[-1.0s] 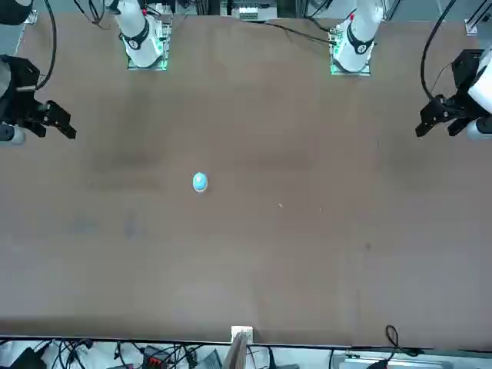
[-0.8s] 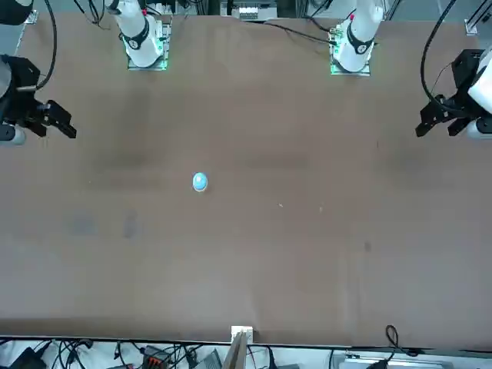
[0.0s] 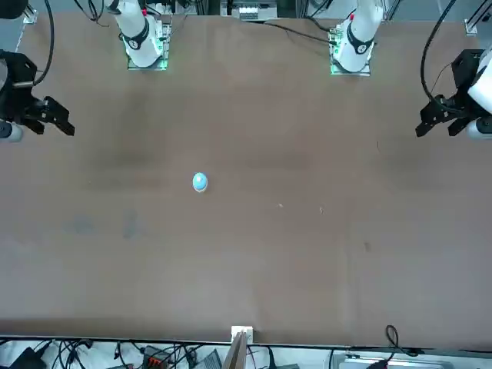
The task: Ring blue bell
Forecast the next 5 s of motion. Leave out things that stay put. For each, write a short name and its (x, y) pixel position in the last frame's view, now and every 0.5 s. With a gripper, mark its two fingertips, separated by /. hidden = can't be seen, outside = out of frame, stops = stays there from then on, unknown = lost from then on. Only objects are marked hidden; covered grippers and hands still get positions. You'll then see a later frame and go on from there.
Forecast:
left gripper: (72, 135)/(41, 134) (73, 134)/(42, 132) (71, 134)/(53, 133) (72, 135)/(62, 135) (91, 137)/(85, 137) (131, 151)/(128, 151) (171, 168)/(168, 168) (190, 174)/(188, 174) (197, 177)/(194, 177) (201, 179)/(198, 179) (201, 180)/(199, 180)

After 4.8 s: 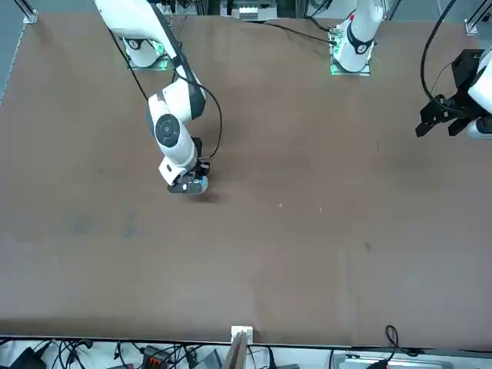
left gripper: (201, 179)/(199, 179) (201, 180)/(198, 180) (201, 180)/(198, 180) (201, 181)/(199, 181) (201, 182)/(199, 182) (201, 182)/(199, 182) (201, 182)/(199, 182) (197, 175)/(194, 175) (185, 170)/(182, 169) (153, 172)/(150, 172) (111, 170)/(108, 170)

